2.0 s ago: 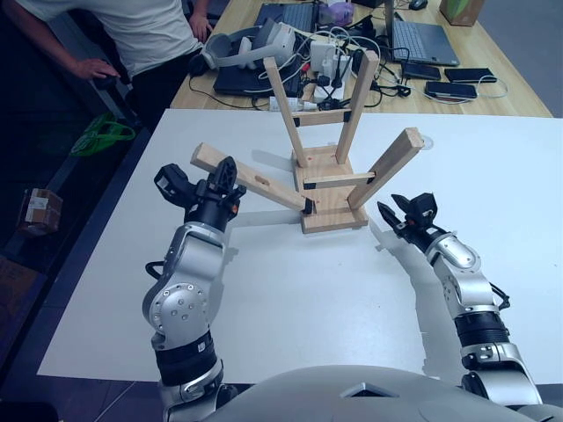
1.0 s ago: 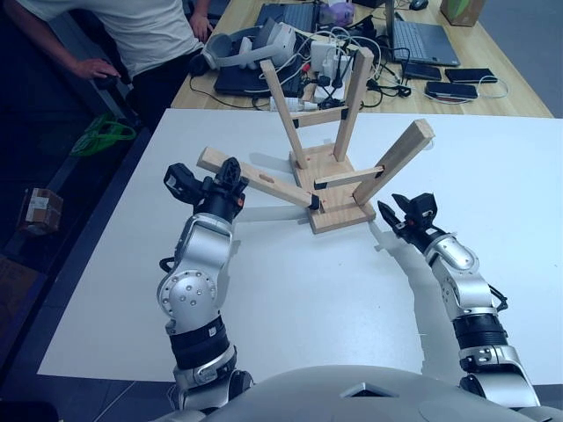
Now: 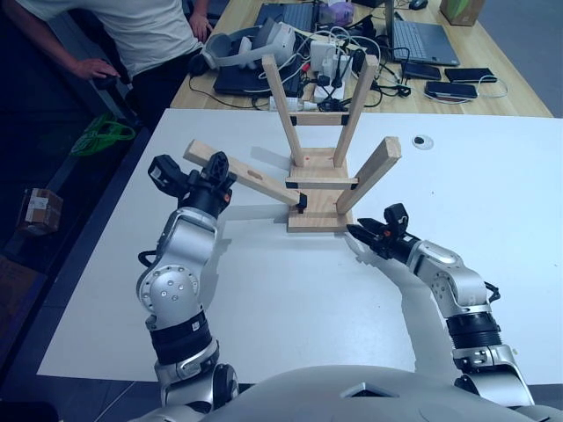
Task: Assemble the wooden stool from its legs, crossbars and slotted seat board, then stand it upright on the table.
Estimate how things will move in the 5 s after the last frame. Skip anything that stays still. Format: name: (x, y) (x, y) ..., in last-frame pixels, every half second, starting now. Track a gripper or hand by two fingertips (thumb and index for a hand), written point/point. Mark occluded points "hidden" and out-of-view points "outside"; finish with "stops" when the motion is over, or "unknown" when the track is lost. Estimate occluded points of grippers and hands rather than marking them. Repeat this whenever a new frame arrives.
wooden stool frame: (324, 161) (324, 161) (321, 162) (332, 164) (341, 165) (342, 166) (343, 167) (345, 167) (349, 168) (352, 169) (355, 174)
wooden stool leg: (245, 177) (243, 179) (239, 176) (259, 168) (276, 164) (279, 164) (282, 164) (289, 163) (298, 162) (300, 165) (300, 172)
left gripper: (216, 159)/(222, 152) (213, 163)/(219, 155) (211, 159)/(218, 151) (233, 147)/(246, 140) (252, 140)/(269, 134) (256, 141)/(274, 136) (260, 142)/(279, 138) (270, 143)/(289, 140) (284, 144)/(303, 143) (288, 142)/(311, 142) (272, 114)/(294, 110)
right gripper: (347, 226)/(358, 219) (360, 223)/(372, 218) (363, 222)/(375, 217) (363, 222)/(375, 217) (366, 216)/(379, 212) (376, 202)/(389, 198) (386, 188)/(399, 185) (390, 179)/(404, 176) (388, 180)/(403, 176) (395, 181)/(410, 178) (411, 187)/(428, 187)

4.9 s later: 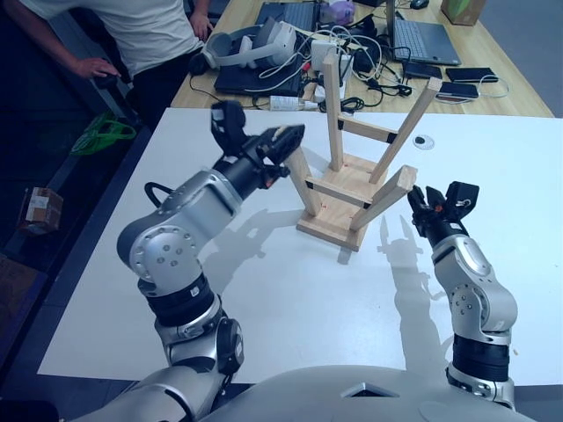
wooden stool frame: (355, 174) (355, 175) (356, 173) (355, 169) (350, 165) (345, 167) (340, 170) (342, 169) (344, 160) (346, 161) (358, 156)
wooden stool leg: (300, 171) (300, 172) (305, 176) (308, 177) (309, 178) (306, 185) (303, 191) (304, 188) (304, 179) (308, 179) (355, 177)
left gripper: (283, 127)/(304, 125) (226, 59)/(254, 50) (251, 119)/(281, 120) (248, 149)/(282, 155) (218, 127)/(255, 131) (237, 69)/(274, 71) (256, 12)/(294, 12) (293, 87)/(325, 97) (315, 73)/(350, 82) (202, 49)/(216, 44) (216, 121)/(243, 108)
right gripper: (411, 186)/(428, 186) (410, 194)/(428, 195) (406, 190)/(424, 187) (415, 183)/(435, 181) (441, 160)/(464, 161) (453, 87)/(477, 88) (464, 15)/(490, 15) (412, 74)/(432, 71) (386, 99)/(403, 96) (404, 63)/(422, 63) (413, 145)/(429, 136)

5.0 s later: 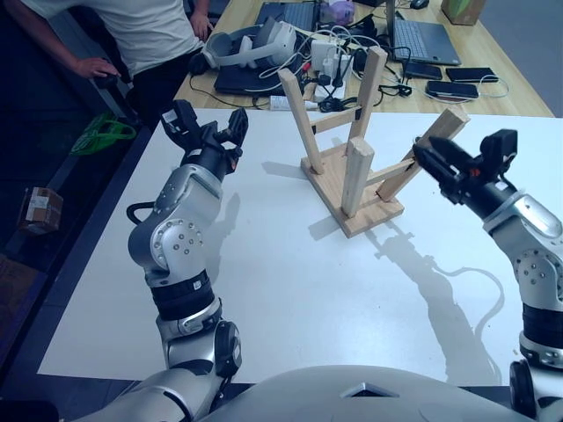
wooden stool frame: (358, 156) (359, 156) (359, 156) (364, 153) (382, 139) (389, 141) (393, 146) (397, 146) stops
wooden stool leg: (355, 177) (358, 175) (361, 174) (370, 167) (404, 136) (427, 132) (434, 152) (439, 153) (439, 153) (442, 151) (446, 147)
left gripper: (216, 121)/(243, 108) (223, 135)/(252, 126) (230, 148)/(262, 144) (237, 159)/(270, 158) (240, 157)/(274, 157) (242, 158)/(275, 158) (244, 158)/(277, 158) (245, 156)/(278, 156) (242, 155)/(275, 155) (243, 155)/(276, 155) (246, 157)/(280, 157)
right gripper: (413, 145)/(429, 136) (390, 163)/(406, 155) (367, 181)/(383, 175) (353, 189)/(368, 185) (375, 157)/(387, 161) (393, 144)/(403, 150) (404, 150)/(411, 157) (406, 156)/(413, 178) (384, 179)/(407, 179) (404, 145)/(404, 180) (399, 145)/(399, 169)

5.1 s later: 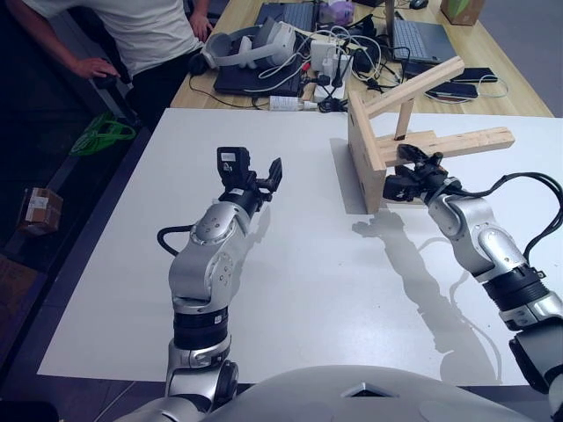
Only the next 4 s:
wooden stool frame: (399, 142) (394, 140) (373, 122) (366, 122) (355, 132) stops
wooden stool leg: (447, 147) (436, 146) (418, 140) (406, 161) (395, 170) stops
left gripper: (247, 157)/(281, 157) (248, 156)/(281, 156) (245, 155)/(279, 154) (227, 155)/(262, 155) (229, 161)/(264, 162) (235, 177)/(269, 178) (241, 193)/(274, 195) (240, 190)/(272, 192) (237, 183)/(269, 184)
right gripper: (398, 145)/(398, 166) (389, 138)/(389, 156) (380, 108)/(367, 130) (411, 132)/(390, 138) (412, 162)/(386, 165) (425, 183)/(395, 185) (438, 203)/(405, 204) (444, 201)/(410, 201) (449, 192)/(415, 191)
hand on the left: (105, 76)/(119, 75) (105, 76)/(119, 75) (105, 76)/(119, 76) (106, 80)/(121, 80) (129, 68)/(143, 67) (190, 47)/(203, 46) (252, 26)/(263, 24) (247, 26)/(259, 26) (226, 31)/(238, 33)

